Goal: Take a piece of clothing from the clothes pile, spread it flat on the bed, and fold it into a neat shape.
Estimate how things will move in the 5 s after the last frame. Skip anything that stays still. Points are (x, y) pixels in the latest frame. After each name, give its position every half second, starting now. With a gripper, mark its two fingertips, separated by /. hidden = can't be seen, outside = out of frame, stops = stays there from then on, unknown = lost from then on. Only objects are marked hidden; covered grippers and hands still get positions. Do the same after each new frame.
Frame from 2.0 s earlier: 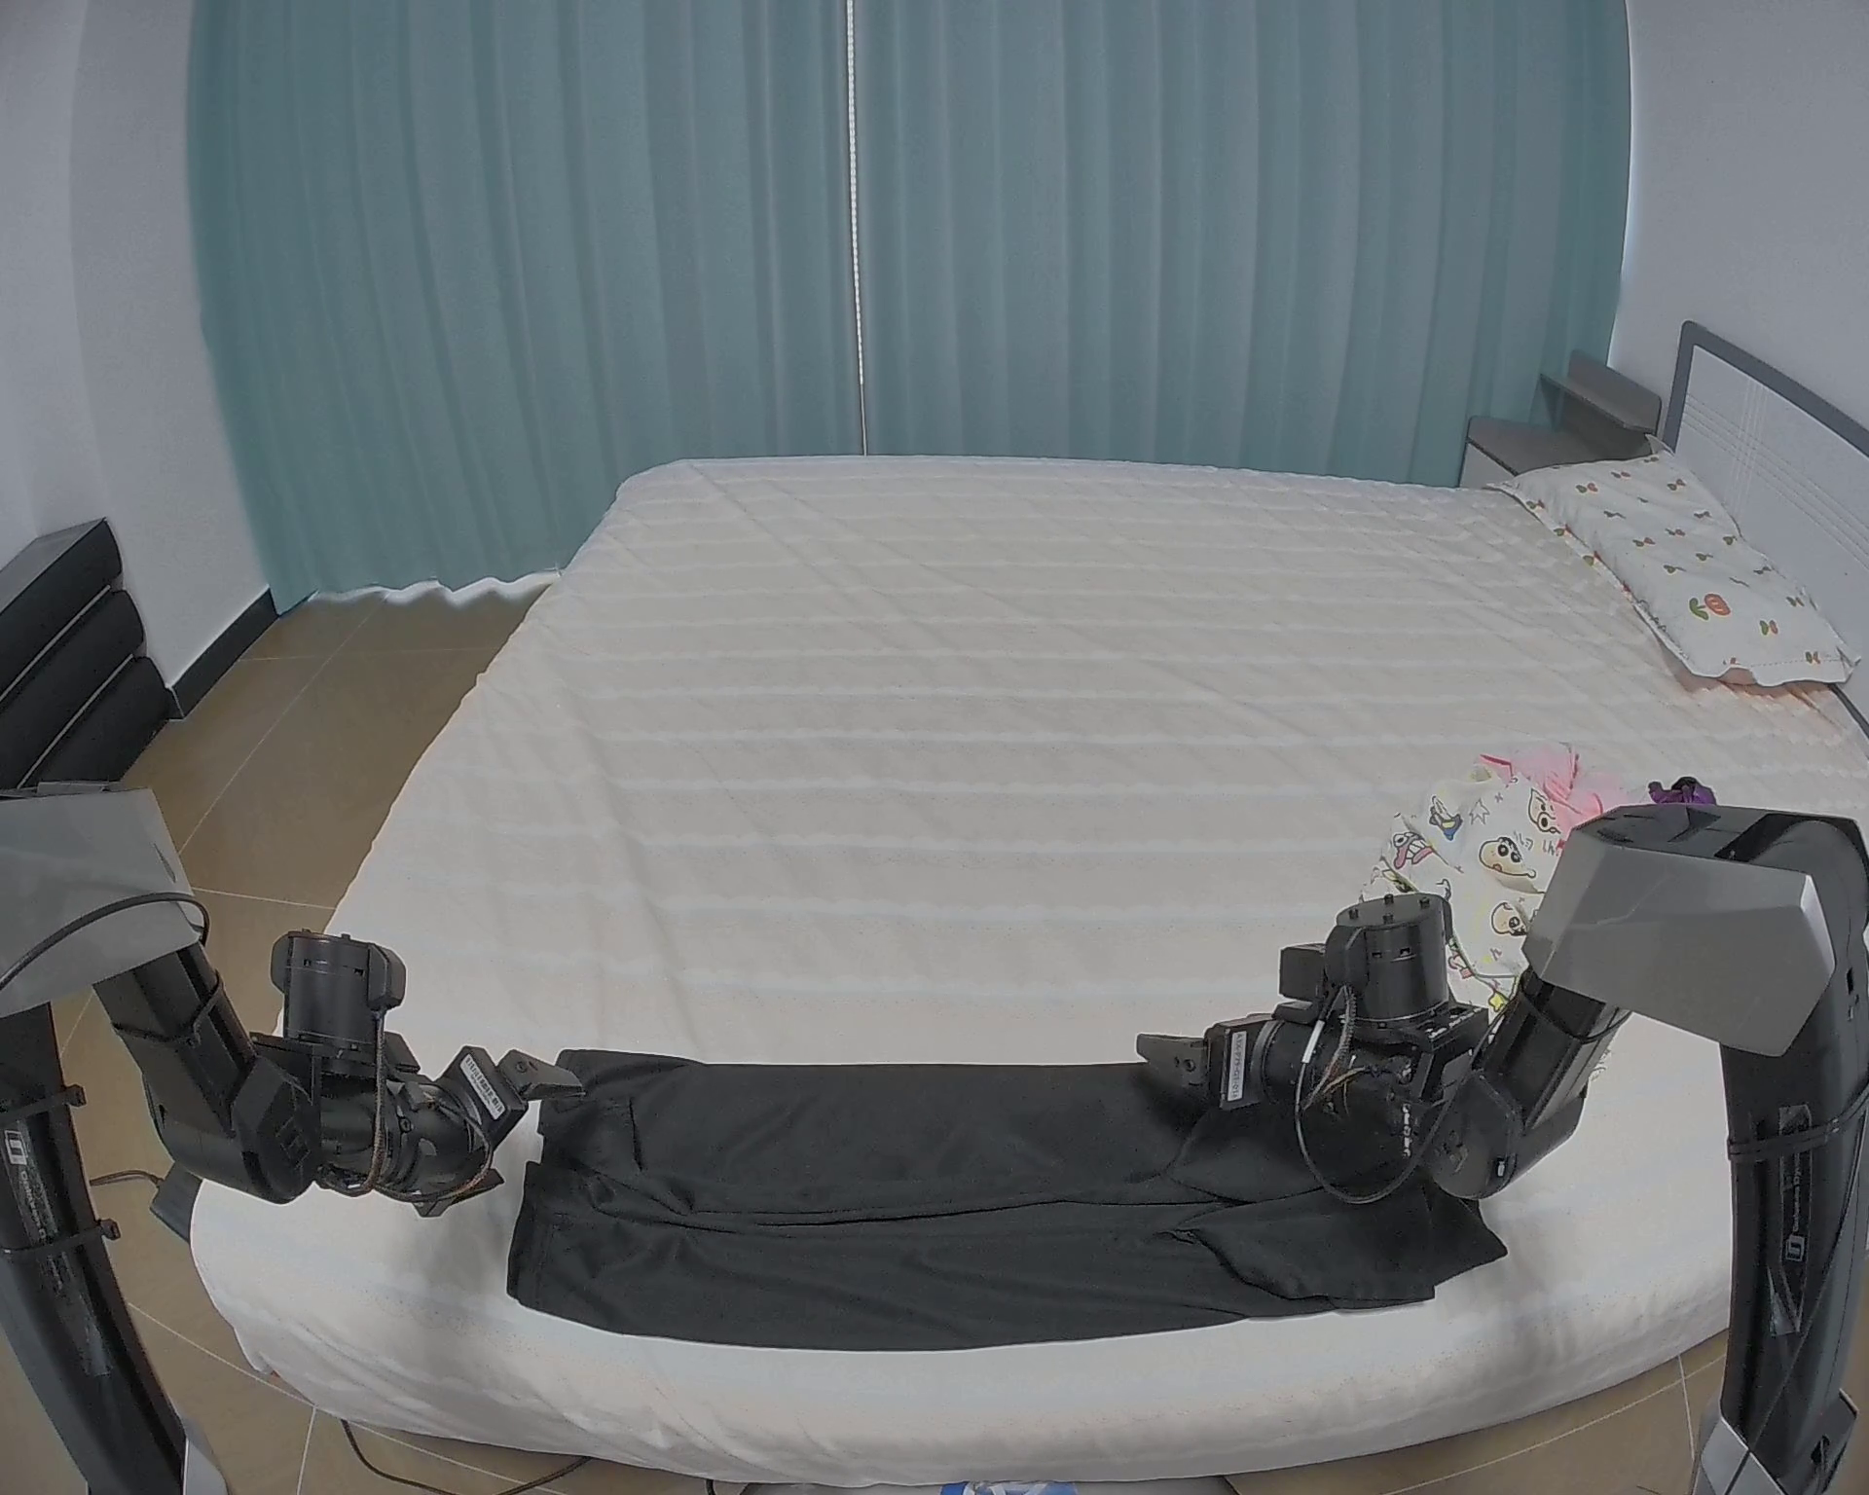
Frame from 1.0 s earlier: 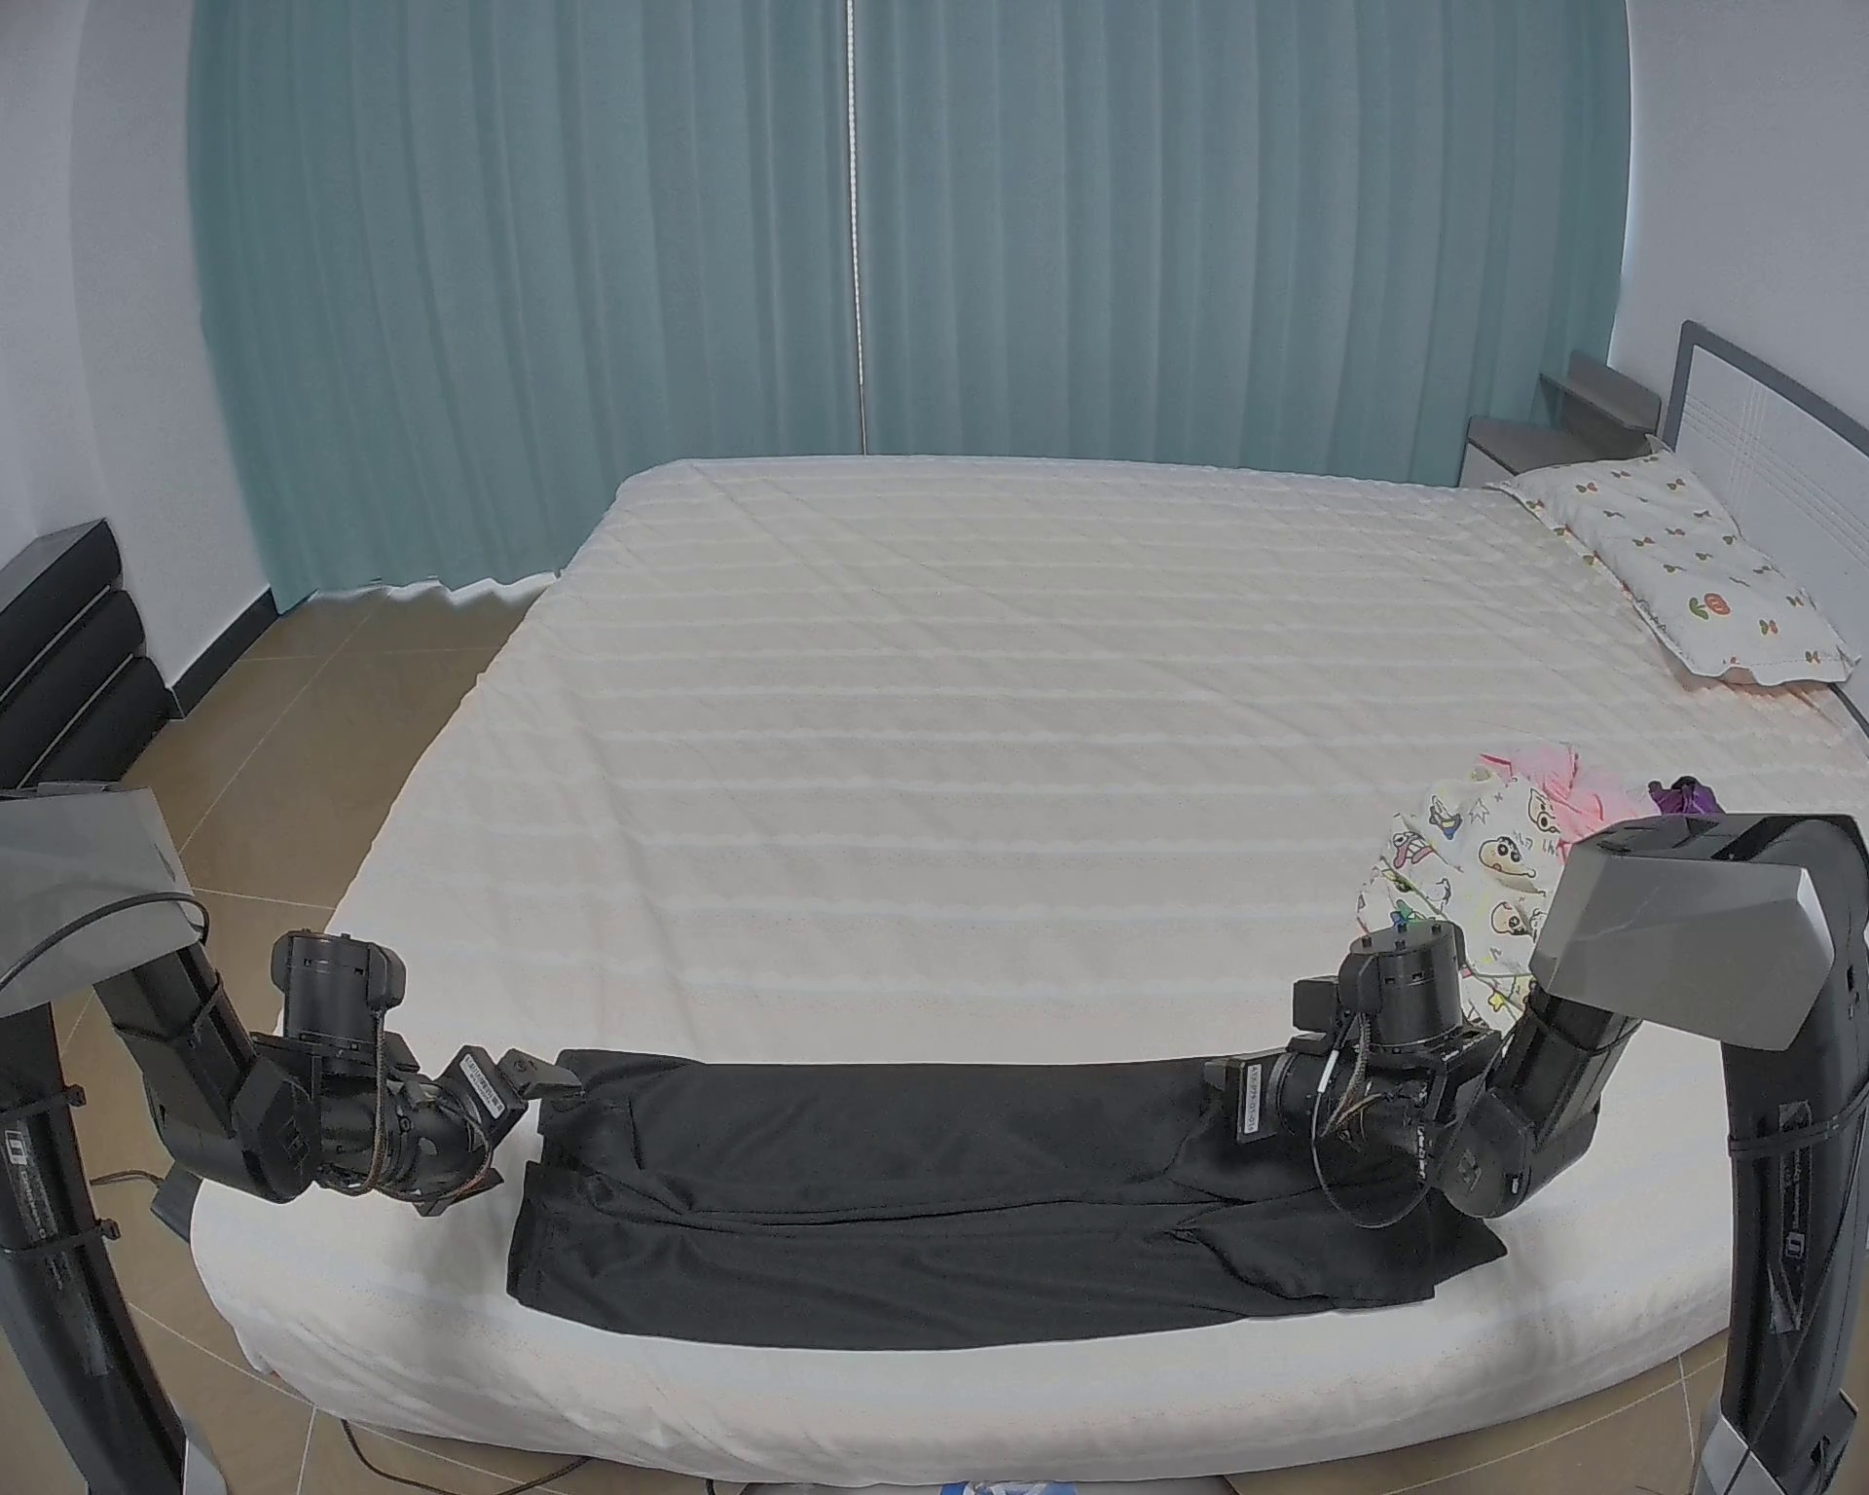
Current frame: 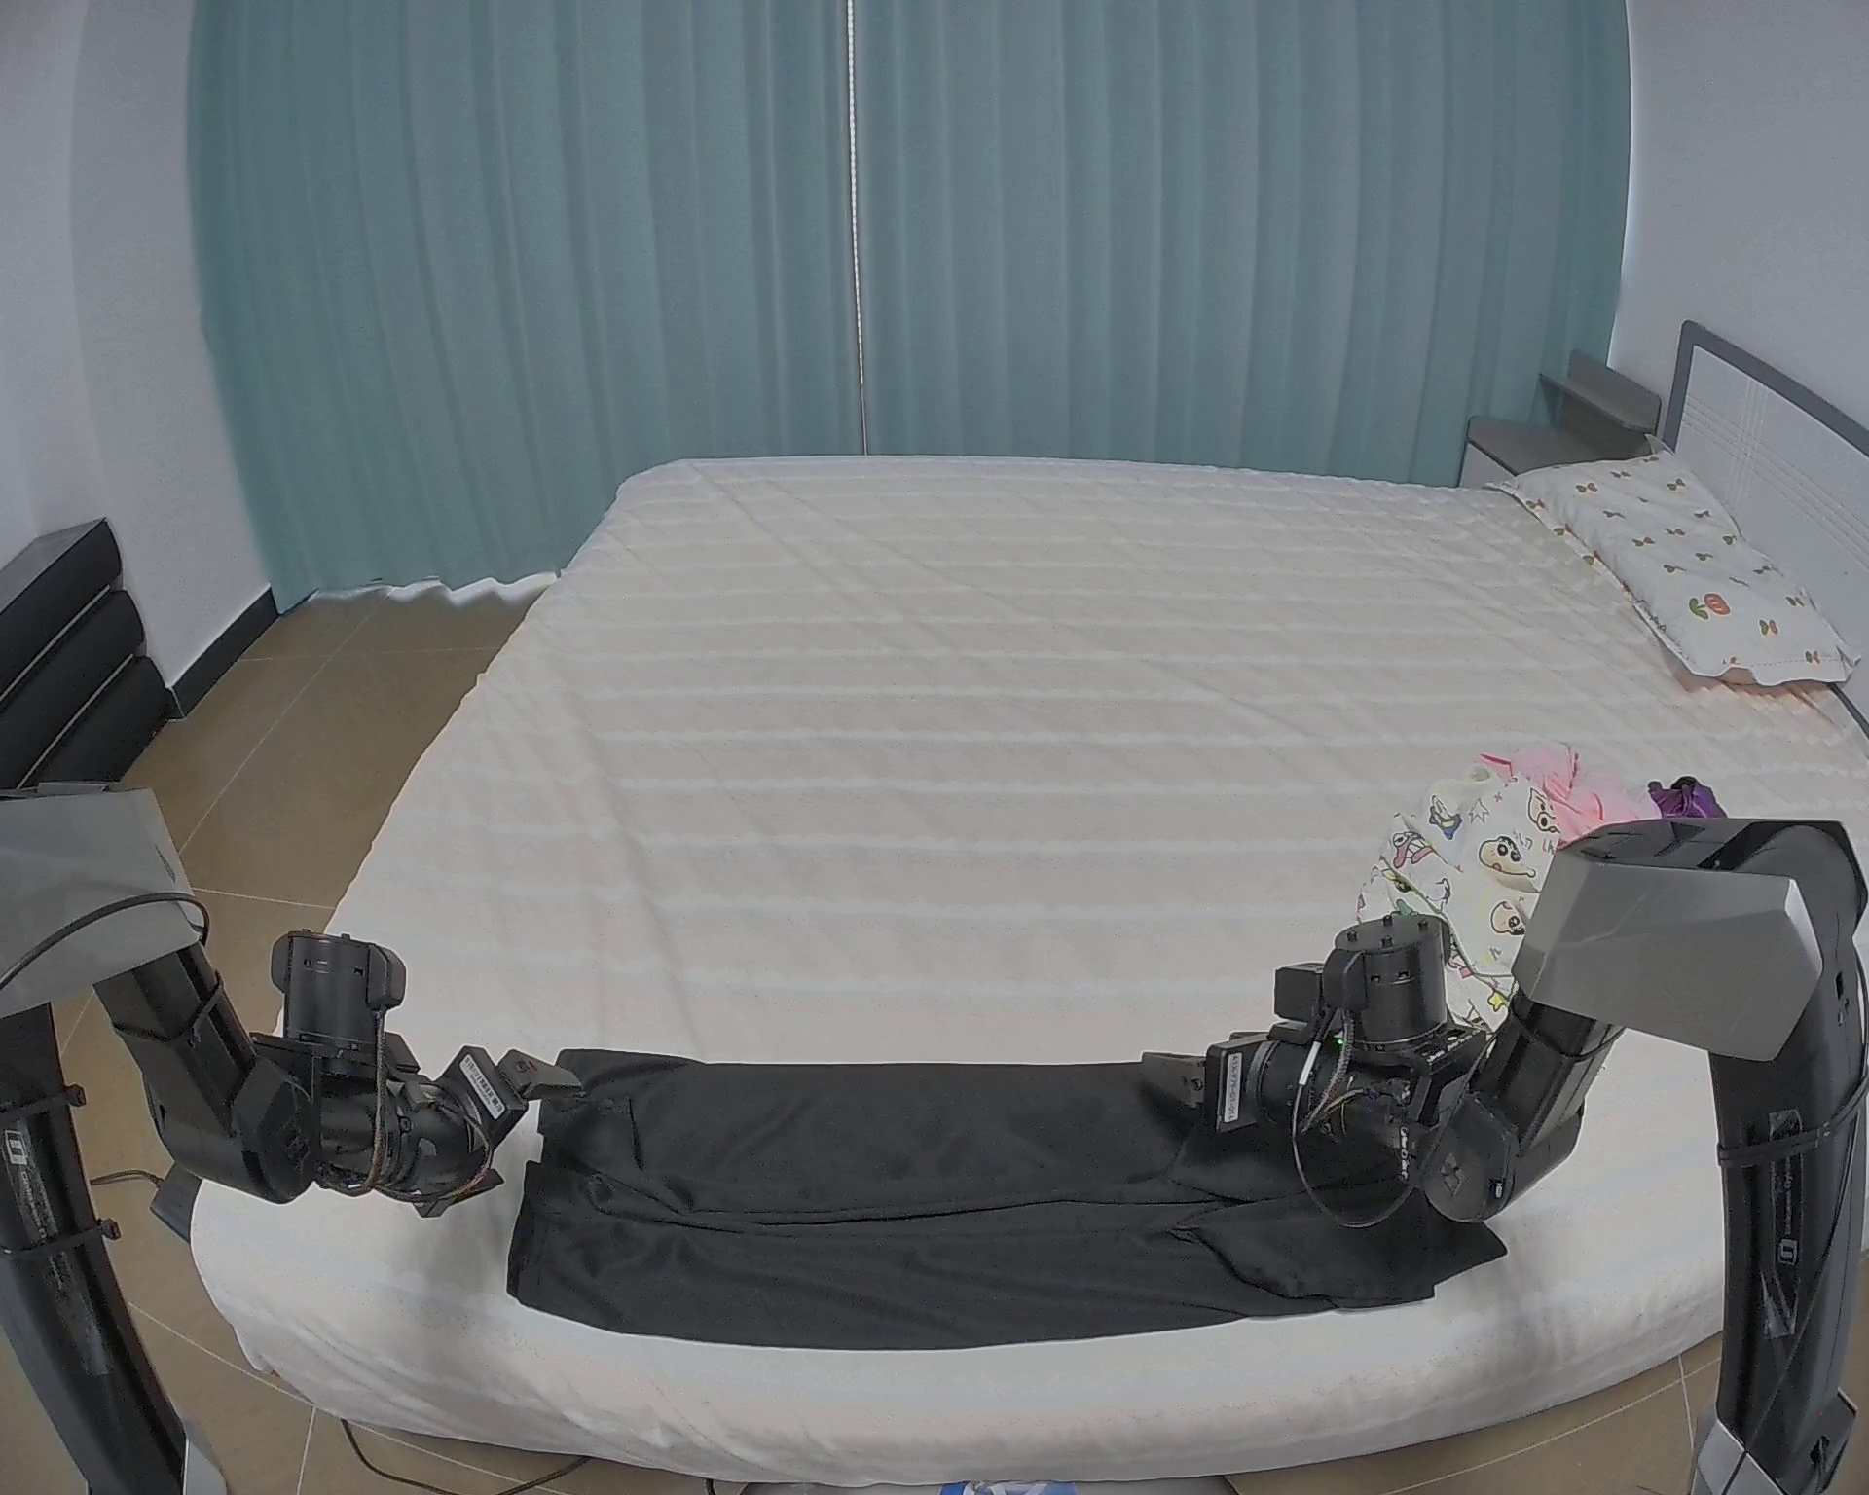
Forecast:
robot's right gripper: (1145, 1051)/(1242, 1033) (1190, 1097)/(1224, 1088) (1190, 1044)/(1196, 1043) (1134, 1043)/(1212, 1026) (1242, 964)/(1343, 979) (1288, 1006)/(1377, 1034) (1340, 1042)/(1345, 1044) (1333, 1059)/(1361, 1068) (1309, 993)/(1383, 1041) (1334, 1010)/(1338, 1013) (1345, 989)/(1351, 993)

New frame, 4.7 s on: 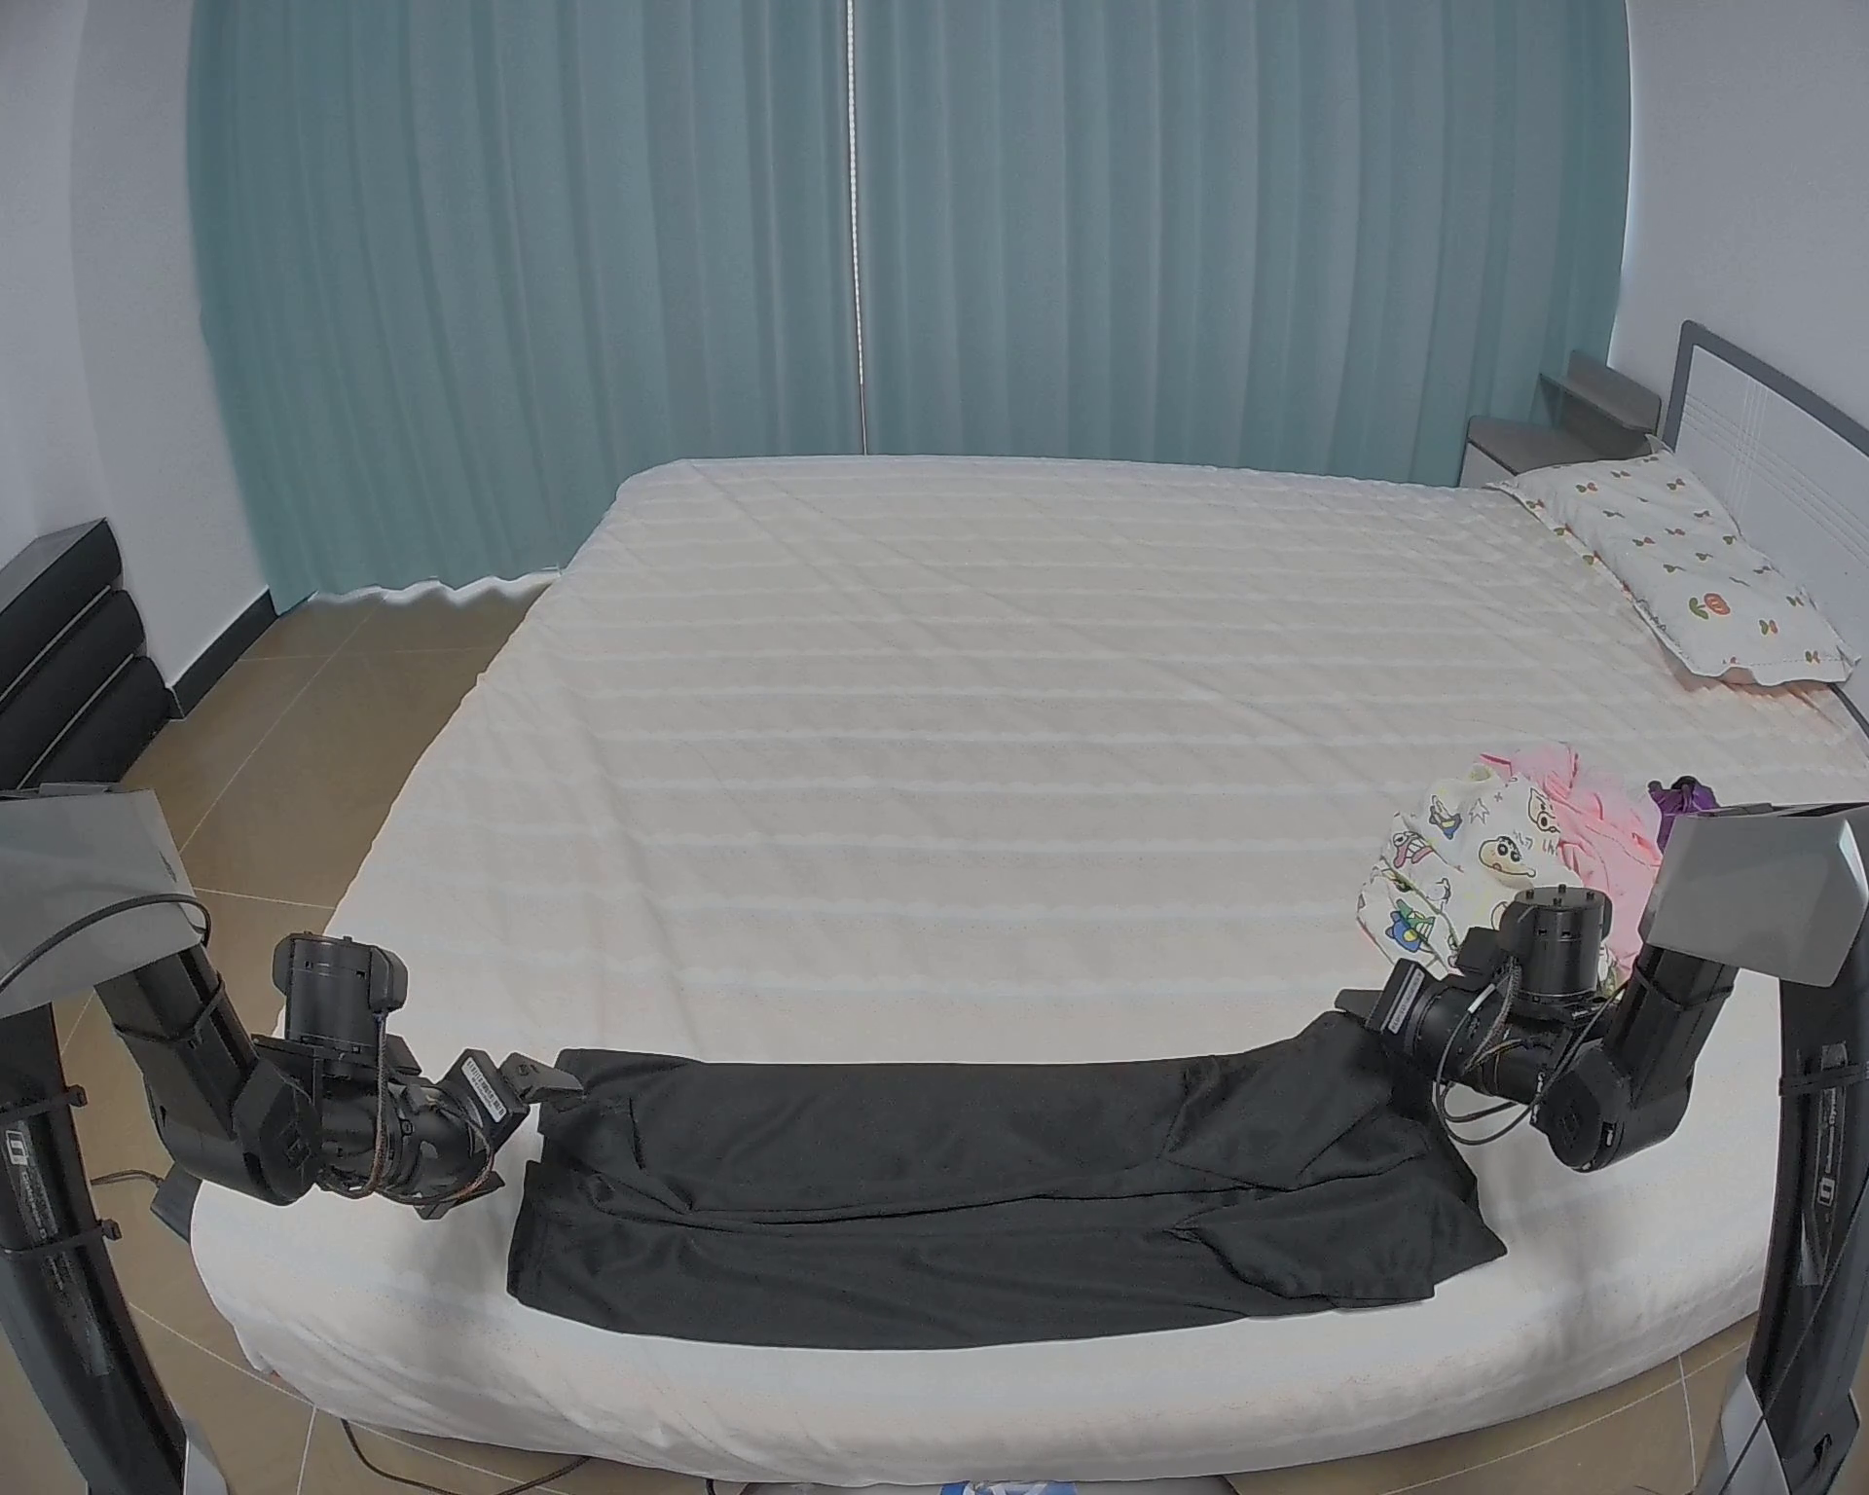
black garment: (996, 1188) (994, 1190) (993, 1191) (995, 1176) (999, 1136) (999, 1122) stops
robot's left gripper: (502, 1176)/(578, 1089) (501, 1176)/(578, 1088) (499, 1180)/(578, 1093) (513, 1224)/(604, 1152) (506, 1189)/(600, 1120) (535, 1116)/(642, 1075) (576, 1110)/(684, 1075) (566, 1119)/(675, 1079) (554, 1087)/(662, 1042) (589, 1115)/(699, 1077) (643, 1107)/(653, 1104)
robot's right gripper: (1345, 986)/(1348, 989) (1331, 970)/(1375, 1008) (1406, 1017)/(1470, 1077) (1461, 1084)/(1512, 1159) (1459, 1090)/(1511, 1163) (1455, 1091)/(1507, 1164) (1449, 1094)/(1502, 1166) (1448, 1097)/(1501, 1169) stops

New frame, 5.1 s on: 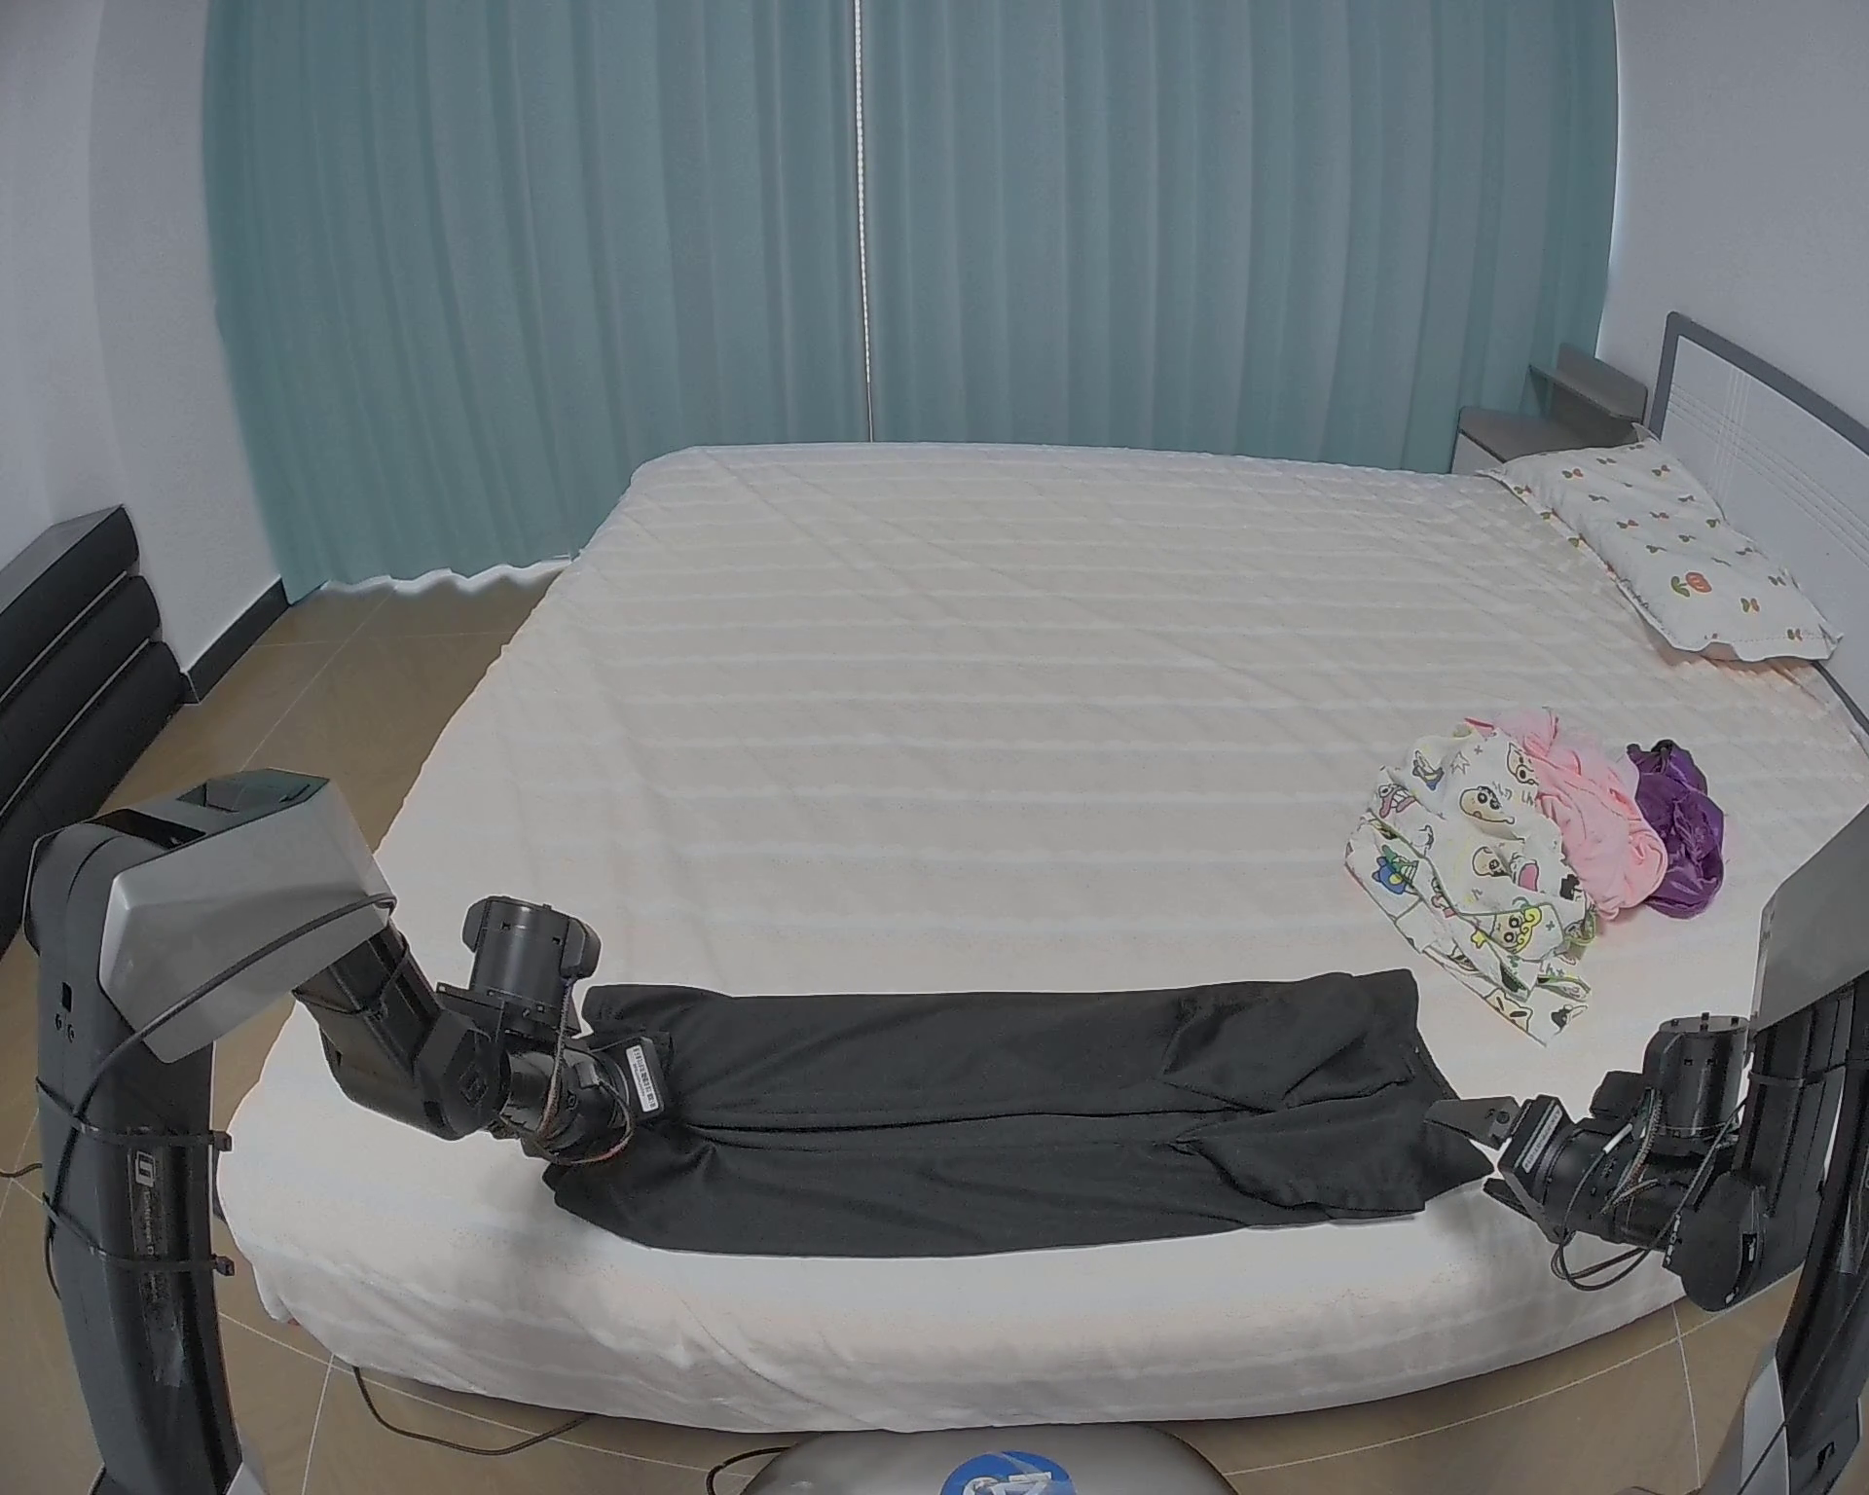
black garment: (1002, 1118) (981, 1118) (972, 1116) (972, 1118) (972, 1118) (982, 1118) (984, 1118) (986, 1118) (987, 1120) (972, 1127) (979, 1078)
robot's left gripper: (639, 1108)/(649, 1105) (593, 1091)/(603, 1087) (582, 1085)/(591, 1081) (558, 1107)/(633, 1077) (568, 1110)/(678, 1069) (618, 1094)/(628, 1091) (619, 1077)/(629, 1074) (628, 1078)/(637, 1075) (637, 1082)/(647, 1079) (637, 1081)/(647, 1078) (642, 1055)/(651, 1051)

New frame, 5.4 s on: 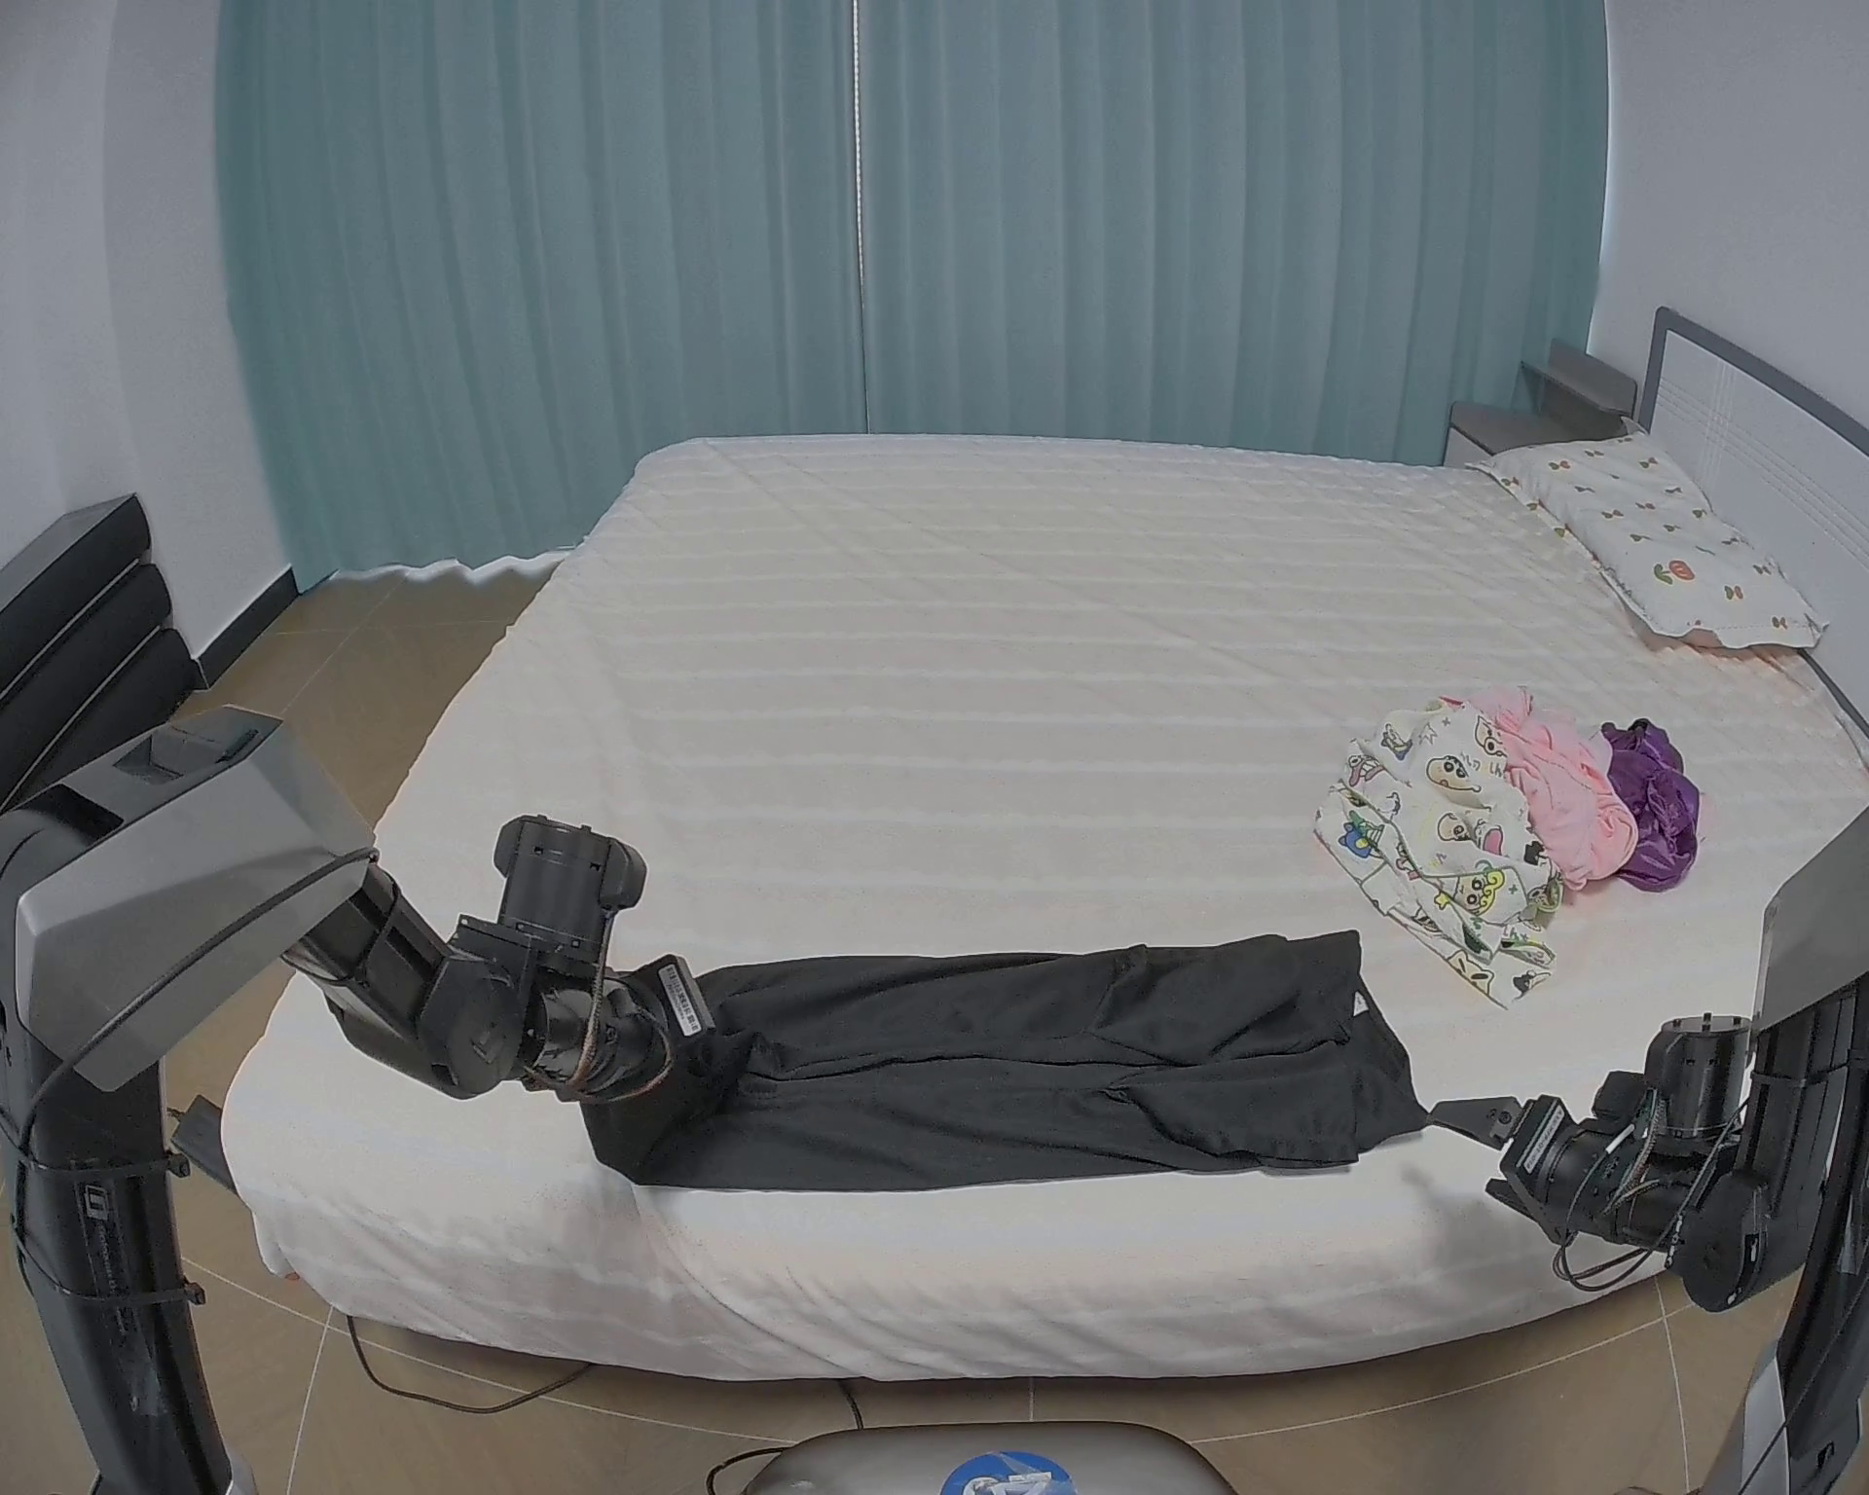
black garment: (993, 1066) (976, 1068) (923, 1071) (858, 1076) (840, 1085) (831, 1091) (852, 1088) (916, 1086) (1026, 1091) (1075, 1099) (1075, 1101)
robot's left gripper: (686, 1034)/(695, 1029) (747, 1018)/(758, 1014) (852, 1015)/(863, 1012) (922, 1011)/(933, 1007) (895, 1024)/(1014, 981) (810, 1028)/(932, 941) (659, 1052)/(736, 934) (623, 1059)/(692, 938) (609, 1069)/(674, 951) (612, 1084)/(678, 968) (612, 1085)/(678, 969)
robot's right gripper: (1440, 1107)/(1494, 1178) (1440, 1108)/(1494, 1179) (1436, 1112)/(1491, 1182) (1432, 1115)/(1487, 1184) (1428, 1118)/(1485, 1187) (1430, 1121)/(1486, 1190) (1435, 1101)/(1494, 1170) (1365, 1052)/(1446, 1107) (1200, 1026)/(1318, 1057) (1157, 1070)/(1284, 1065) (1272, 1112)/(1394, 1103)

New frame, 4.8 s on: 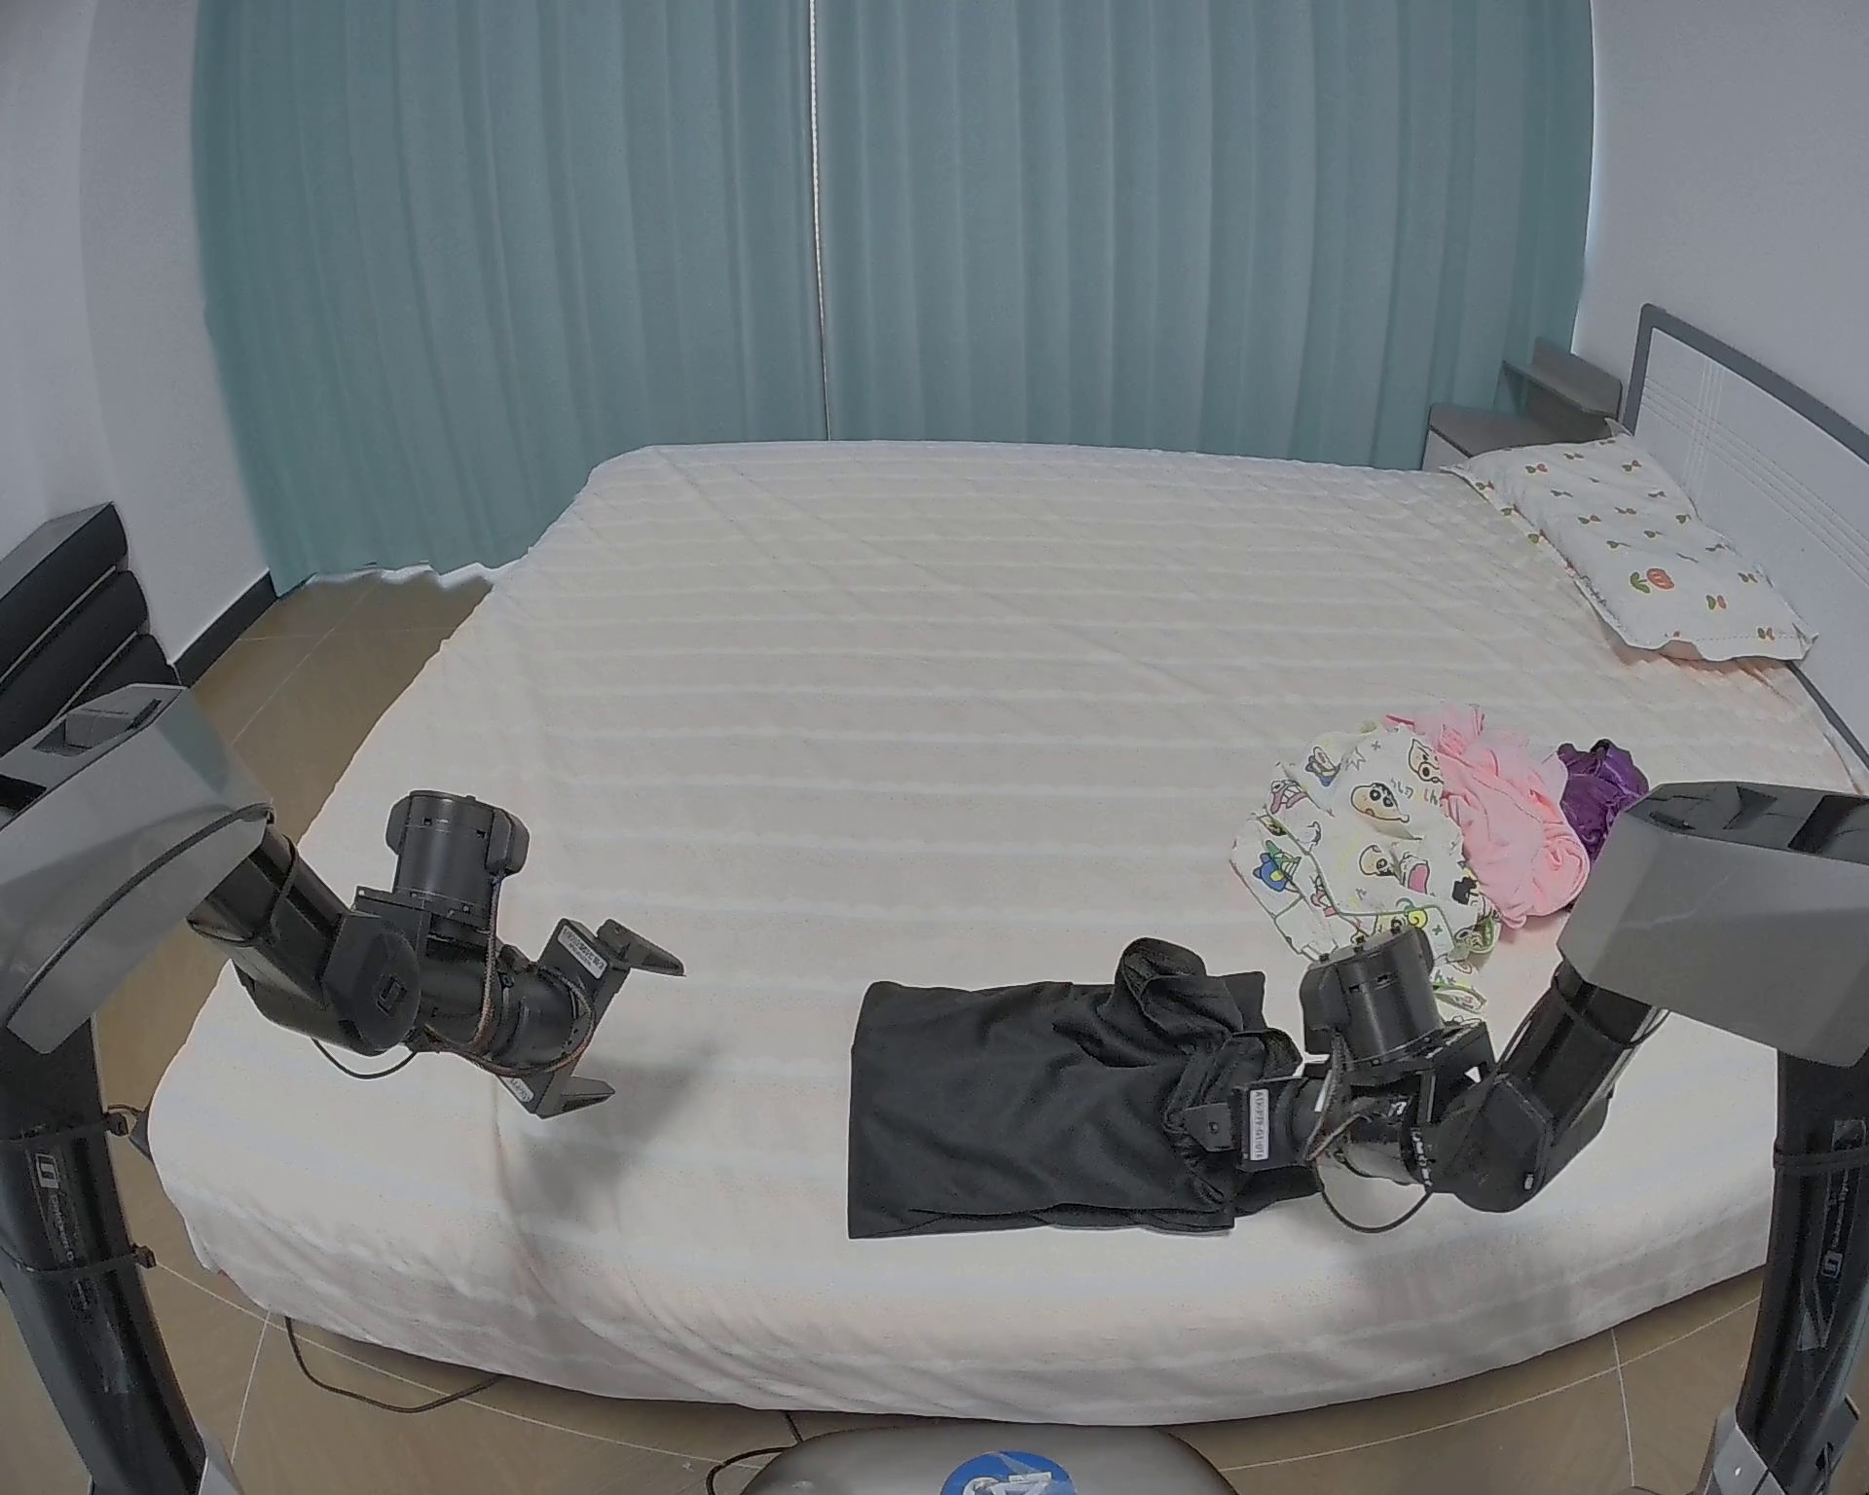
robot's right gripper: (1216, 1105)/(1341, 1091) (1335, 1106)/(1453, 1104) (1301, 983)/(1420, 991) (1148, 986)/(1272, 977) (1226, 962)/(1340, 963) (1283, 946)/(1392, 971) (1207, 1074)/(1330, 1070) (1301, 1166)/(1420, 1152) (1308, 1120)/(1416, 1142) (1302, 1147)/(1346, 1161) (1326, 1163)/(1349, 1171)

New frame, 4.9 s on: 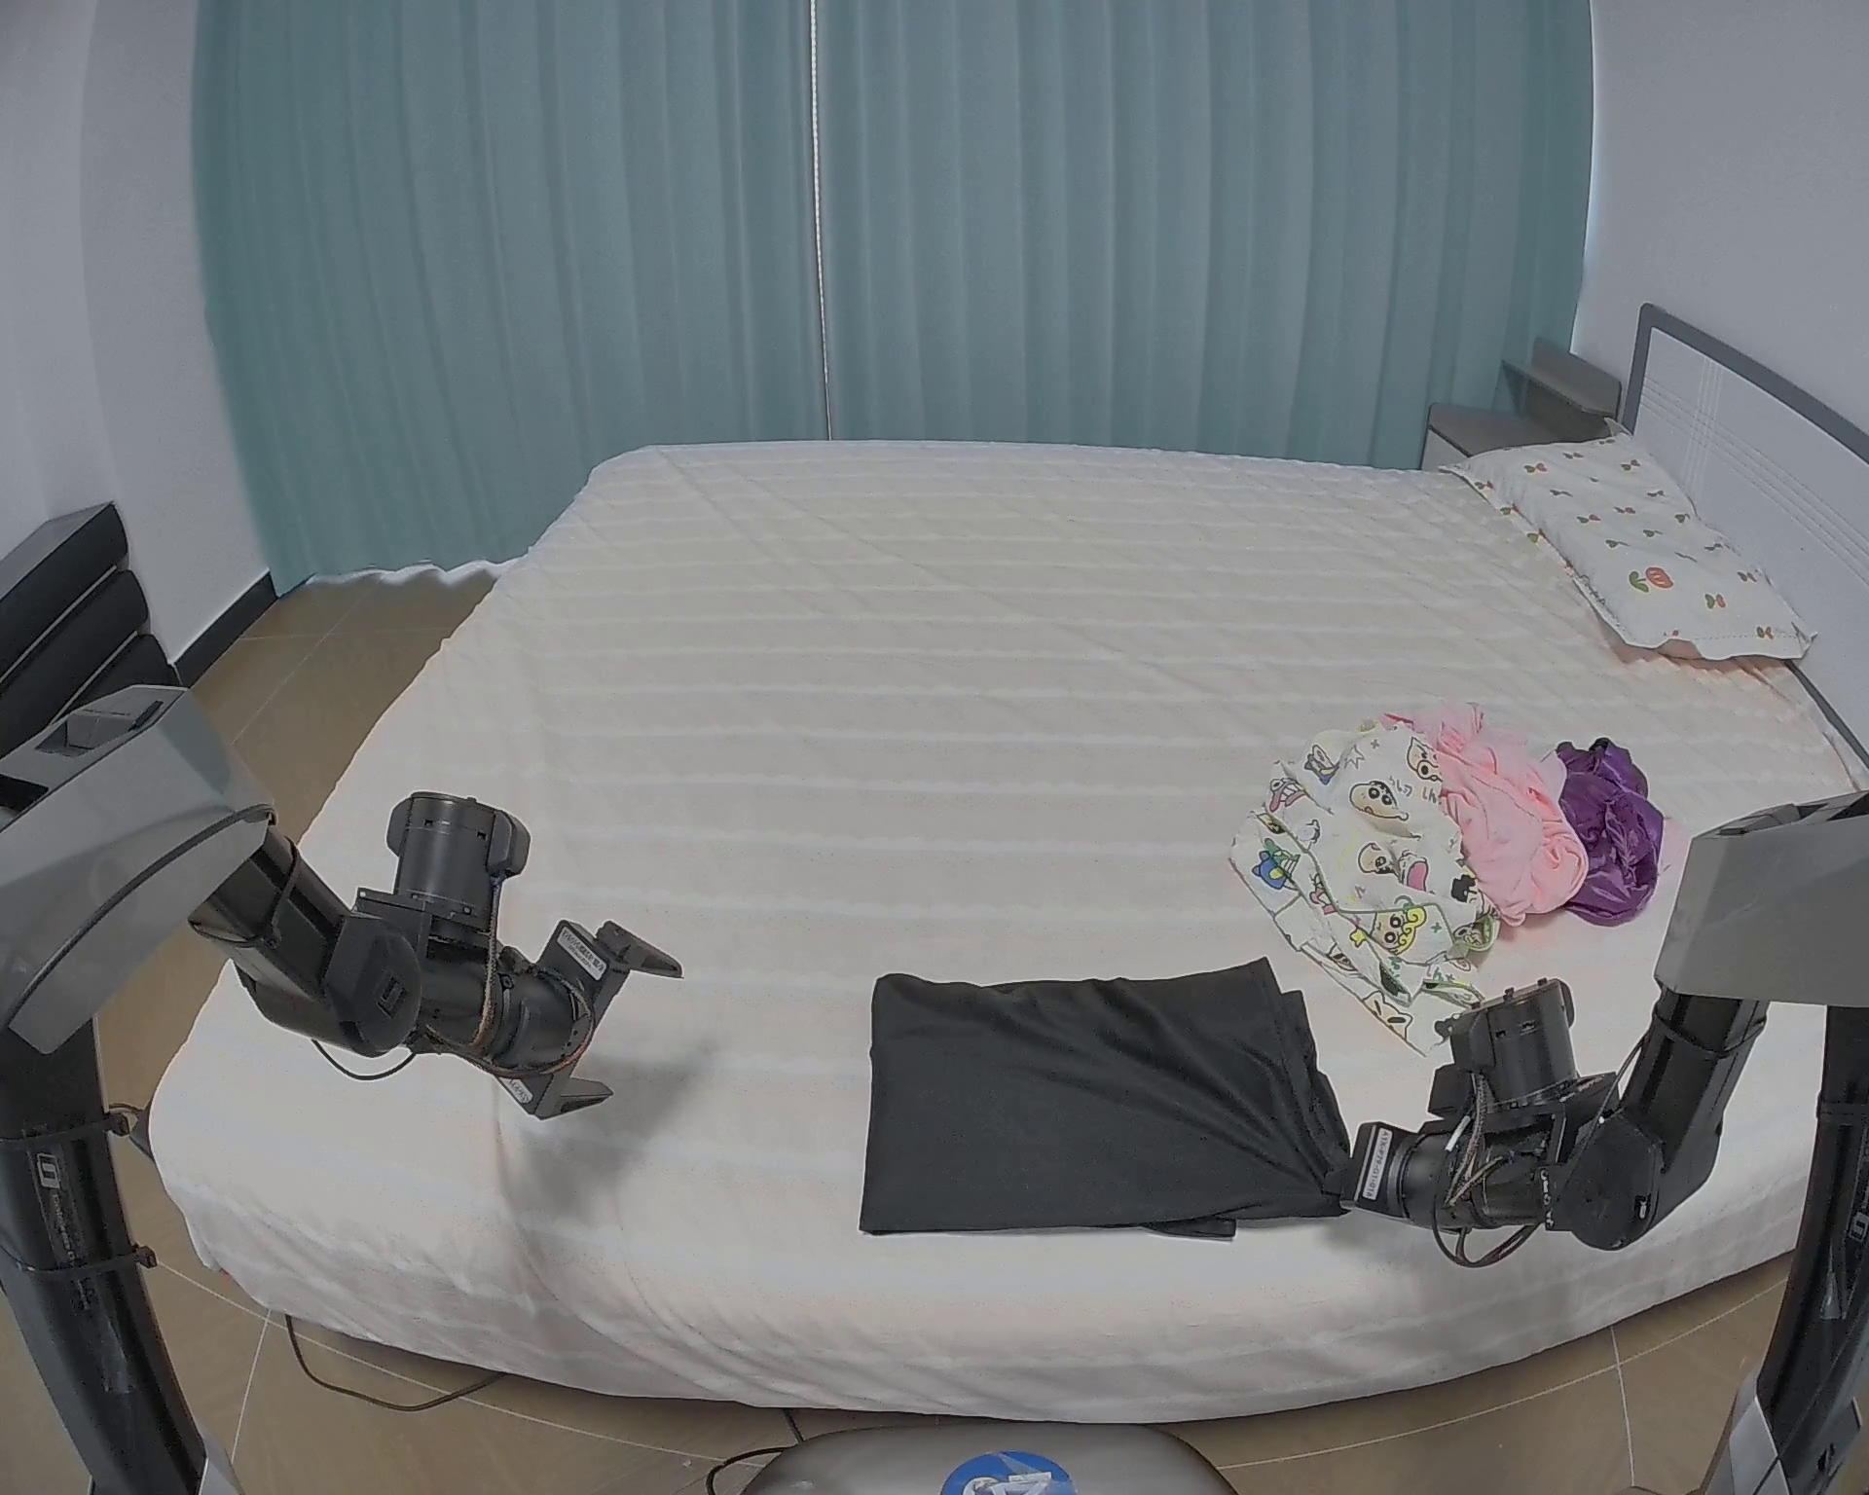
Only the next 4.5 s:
black garment: (1098, 1104) (1098, 1106) (1097, 1130) (1096, 1159) (1095, 1168) (1104, 1159) stops
robot's right gripper: (1333, 1175)/(1340, 1177) (1291, 1037)/(1385, 1076) (1237, 968)/(1328, 1009) (1236, 1002)/(1264, 1013) (1281, 989)/(1285, 991) (1313, 986)/(1318, 989) (1315, 986)/(1341, 1004) (1304, 1048)/(1390, 1099) (1320, 1182)/(1380, 1205) (1359, 1230)/(1364, 1231)

